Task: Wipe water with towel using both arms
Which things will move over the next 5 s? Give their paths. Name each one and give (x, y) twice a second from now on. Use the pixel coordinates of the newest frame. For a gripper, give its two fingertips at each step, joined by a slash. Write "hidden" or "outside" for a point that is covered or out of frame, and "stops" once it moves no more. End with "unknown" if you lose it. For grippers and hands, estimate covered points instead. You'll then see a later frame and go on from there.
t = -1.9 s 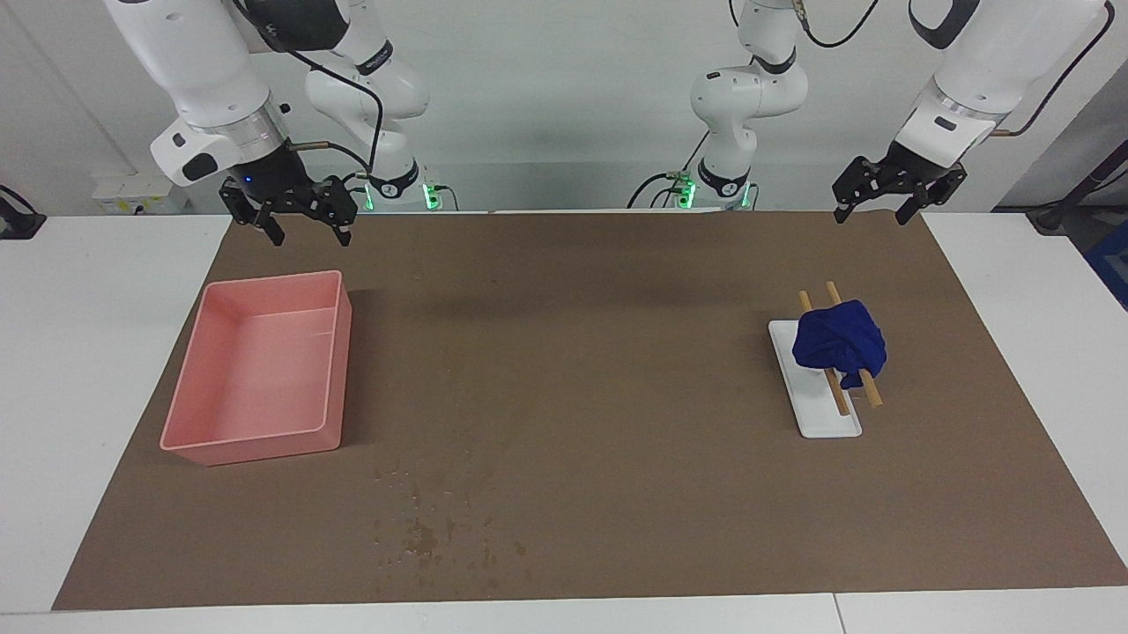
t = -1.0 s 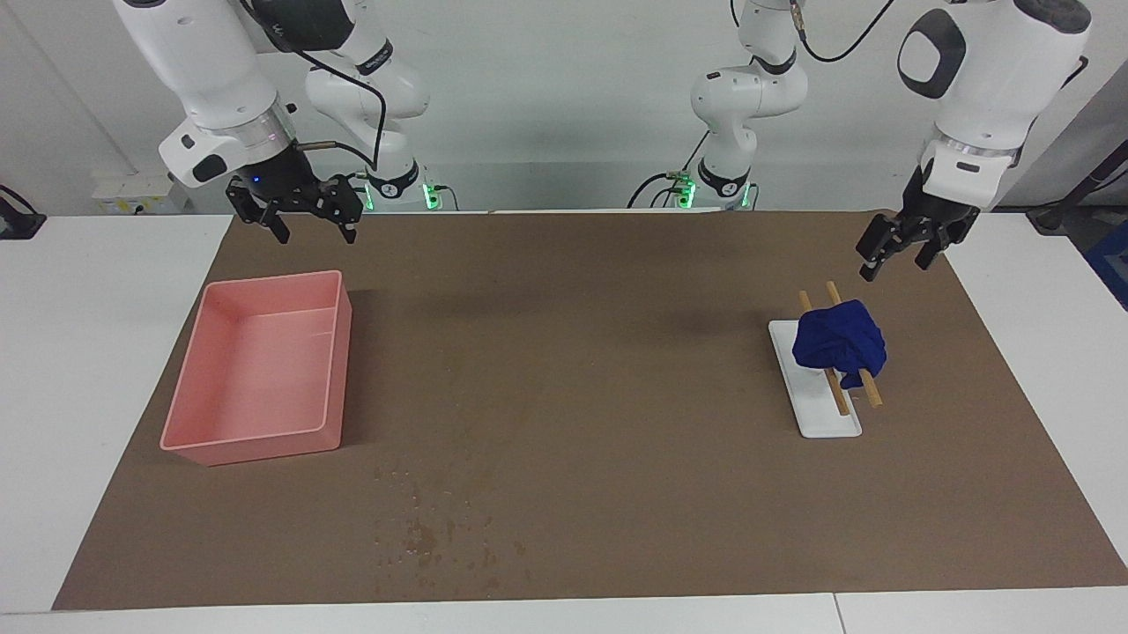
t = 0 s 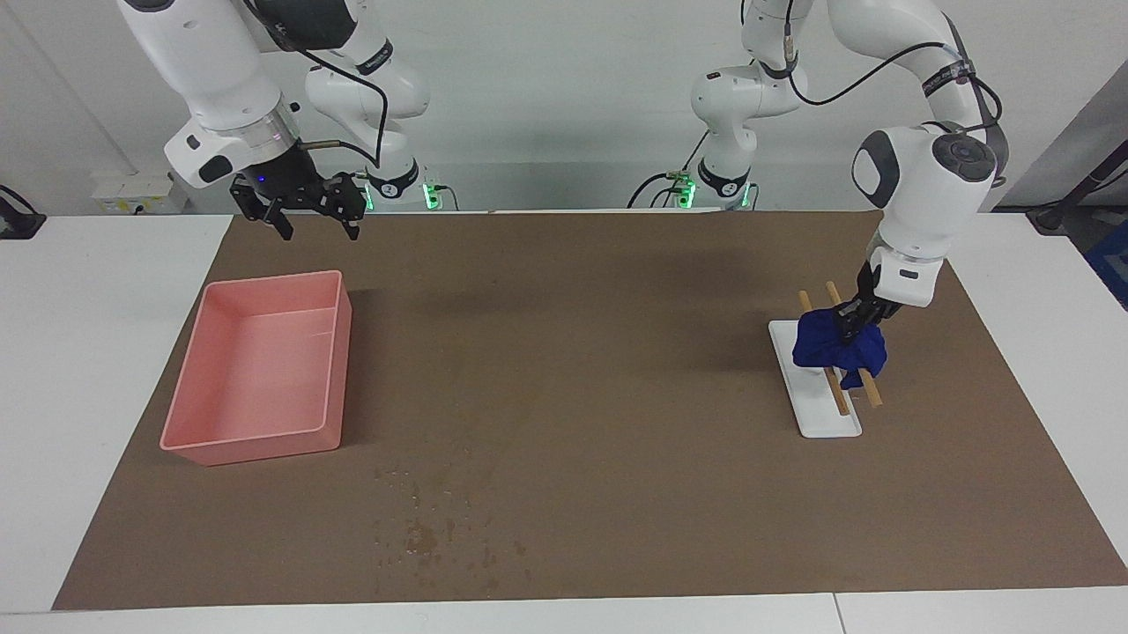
blue towel: (841, 345) (808, 329) (740, 311) (652, 287) (602, 252) (582, 230) (574, 231) (573, 232) (574, 229) (553, 230) (480, 255)
robot's left gripper: (849, 341)/(865, 333) (844, 315)/(851, 311) (737, 303)/(738, 295) (660, 284)/(659, 274) (616, 246)/(614, 237) (591, 217)/(590, 208) (579, 219)/(578, 211) (579, 219)/(578, 211) (595, 234)/(593, 204) (669, 262)/(687, 241) (774, 275)/(823, 265)
robot's right gripper: (294, 239)/(355, 238) (329, 231)/(384, 236) (423, 224)/(459, 239) (525, 225)/(549, 248) (562, 226)/(577, 254) (577, 226)/(590, 254) (579, 234)/(589, 256) (583, 244)/(587, 250) (584, 243)/(588, 248) (551, 242)/(556, 246) (487, 256)/(495, 258)

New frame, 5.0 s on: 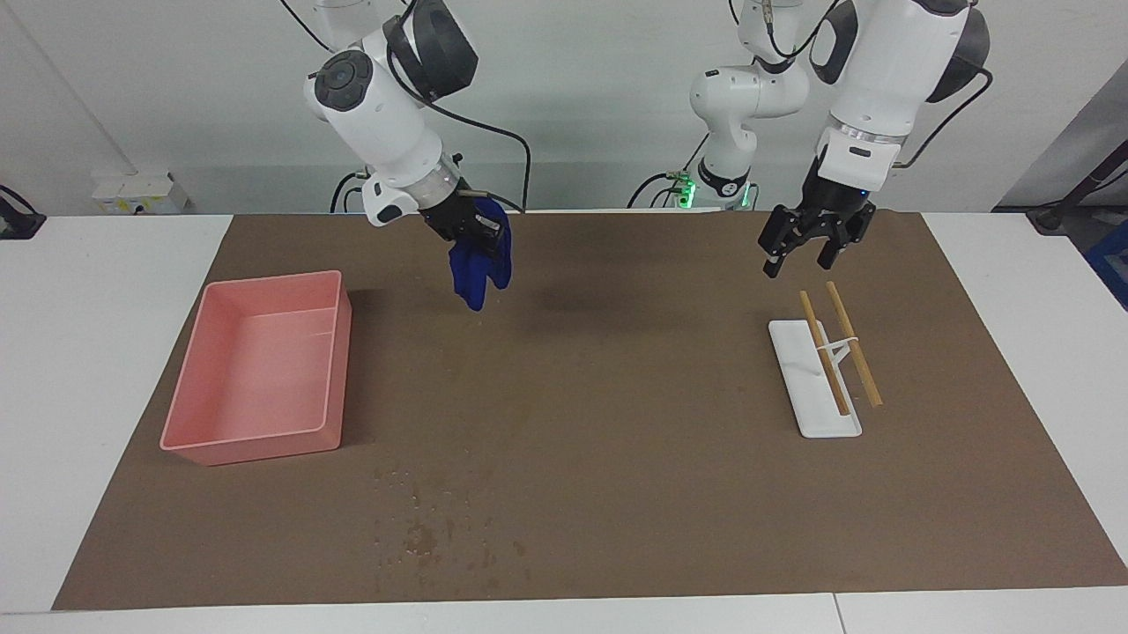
blue towel: (481, 254) (435, 298) (443, 340) (457, 389) (456, 392) (453, 383) (448, 358) (441, 330) (434, 319) (442, 363) (441, 372)
robot's left gripper: (771, 275)/(819, 266) (807, 227)/(869, 226) (823, 229)/(885, 229) stops
robot's right gripper: (488, 255)/(497, 257) (434, 302)/(444, 300) (450, 359)/(460, 357) (457, 395)/(466, 392) (457, 394)/(466, 392) (456, 383)/(465, 382) (447, 350)/(456, 350) (430, 307)/(438, 306) (436, 332)/(445, 331) (441, 358)/(451, 357) (437, 369)/(448, 368)

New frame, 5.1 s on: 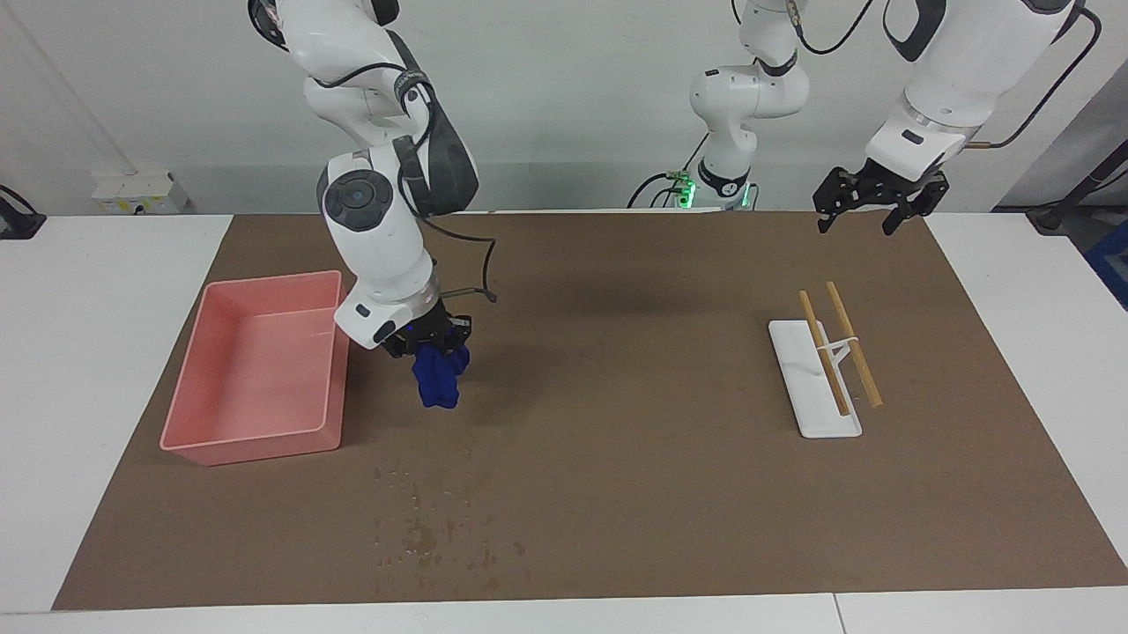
blue towel: (441, 373) (452, 393) (455, 395) (447, 367) (441, 339) (456, 319) (490, 317) (453, 345) (469, 355) (509, 351) (498, 357)
robot's right gripper: (439, 372)/(449, 371) (452, 391)/(461, 390) (453, 385)/(462, 384) (444, 358)/(453, 357) (440, 331)/(448, 331) (474, 309)/(481, 310) (511, 323)/(512, 323) (433, 380)/(434, 380) (486, 369)/(486, 369) (535, 359)/(535, 359) (489, 385)/(490, 385)

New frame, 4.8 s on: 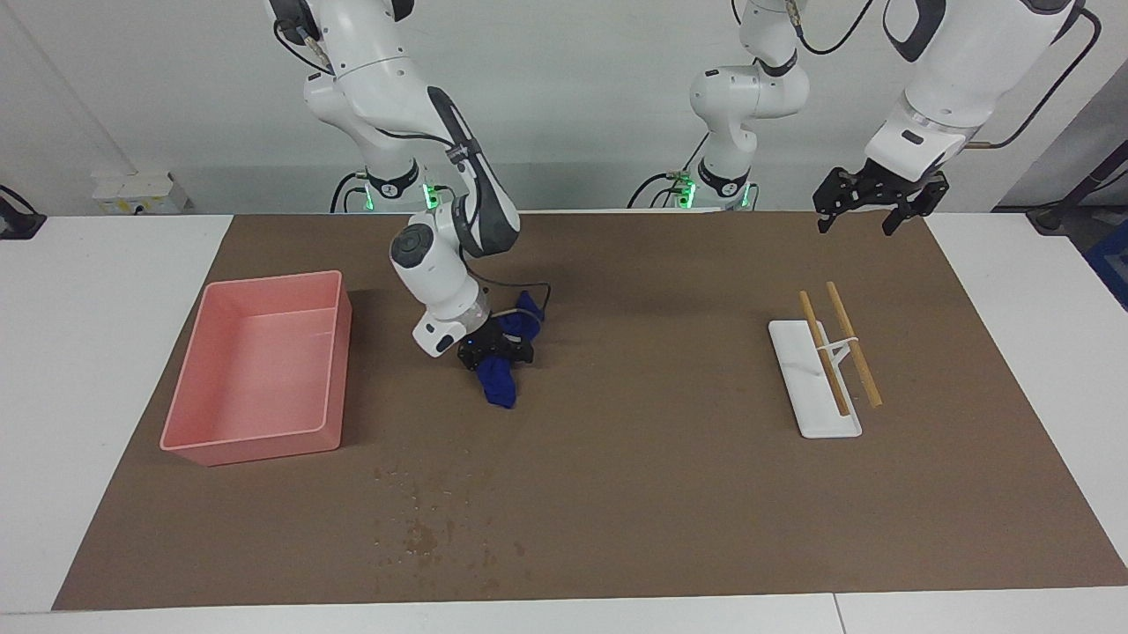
blue towel: (506, 354) (480, 365) (454, 375) (420, 362) (297, 276) (238, 267) (256, 322) (284, 379) stops
robot's right gripper: (507, 377)/(508, 377) (452, 403)/(452, 402) (428, 403)/(429, 403) (408, 358)/(409, 358) (296, 265)/(296, 265) (237, 286)/(238, 286) (232, 320)/(251, 312) (207, 318)/(269, 294) (268, 243)/(336, 227) (288, 195)/(355, 189) (291, 207)/(358, 202)

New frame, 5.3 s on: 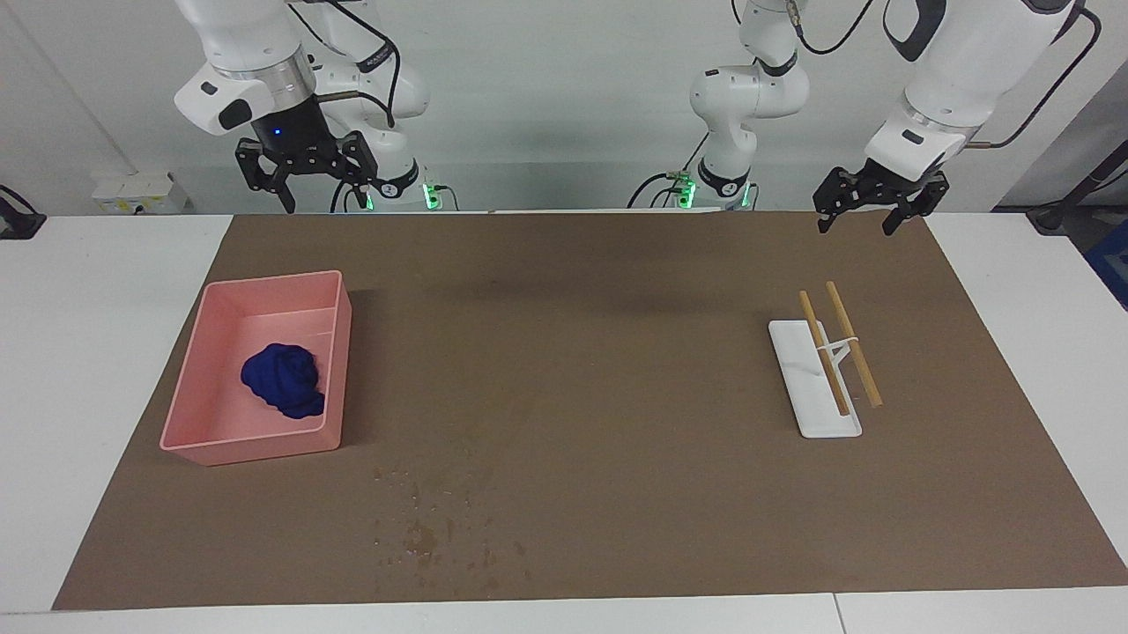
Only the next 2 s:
robot's right gripper: (295, 217)/(362, 212) (296, 223)/(362, 218) (292, 227)/(357, 223) (279, 229)/(344, 226) (271, 232)/(336, 229)

